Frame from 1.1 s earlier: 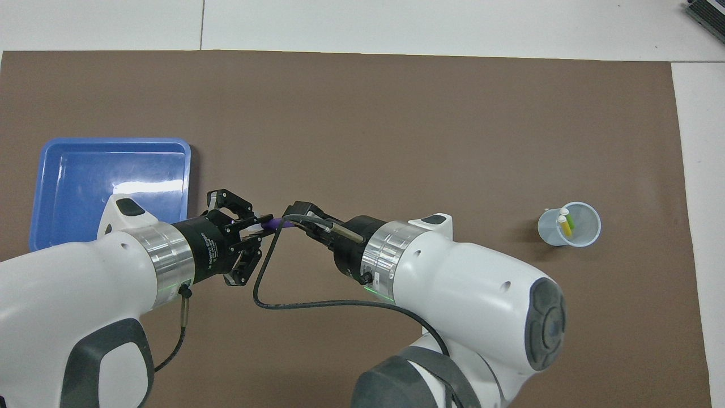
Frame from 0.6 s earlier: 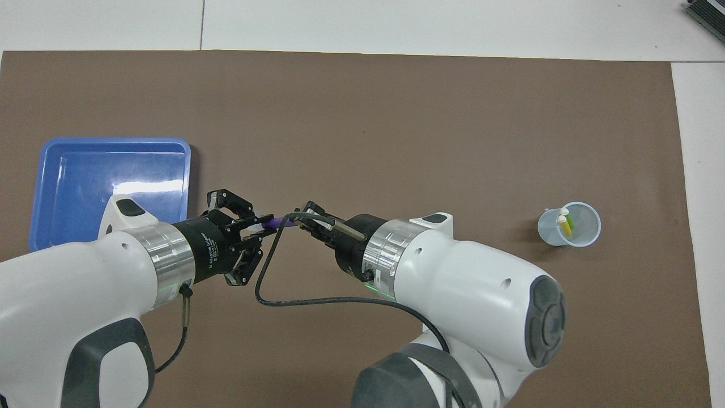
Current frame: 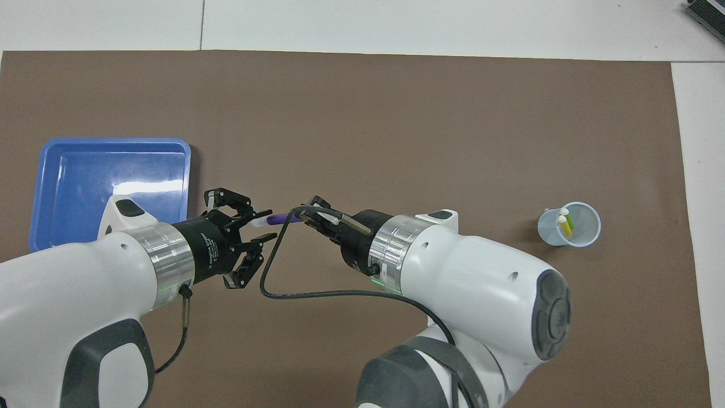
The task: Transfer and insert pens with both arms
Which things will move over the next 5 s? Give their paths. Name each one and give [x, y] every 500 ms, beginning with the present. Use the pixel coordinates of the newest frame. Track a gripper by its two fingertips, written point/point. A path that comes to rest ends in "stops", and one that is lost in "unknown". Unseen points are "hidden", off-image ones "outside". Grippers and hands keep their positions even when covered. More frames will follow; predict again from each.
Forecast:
purple pen with white cap: [289, 218] [324, 221] [424, 237] [539, 229] [588, 220] [583, 219] [570, 218] stops
robot's left gripper: [267, 212]/[271, 231] [257, 196]/[268, 252] [217, 228]/[196, 276] [133, 269]/[92, 296] [82, 282]/[29, 289] [70, 263]/[14, 268] [81, 248]/[24, 249] [71, 219]/[12, 220] [83, 191]/[25, 191] [74, 174]/[9, 171] [86, 176]/[23, 175]
robot's right gripper: [310, 217]/[302, 211] [341, 216]/[333, 212] [430, 229]/[421, 229] [553, 218]/[545, 224] [615, 200]/[608, 207] [594, 205]/[587, 211] [600, 204]/[579, 222] [643, 213]/[602, 245] [673, 212]/[623, 241] [647, 176]/[596, 195] [652, 179]/[601, 197]

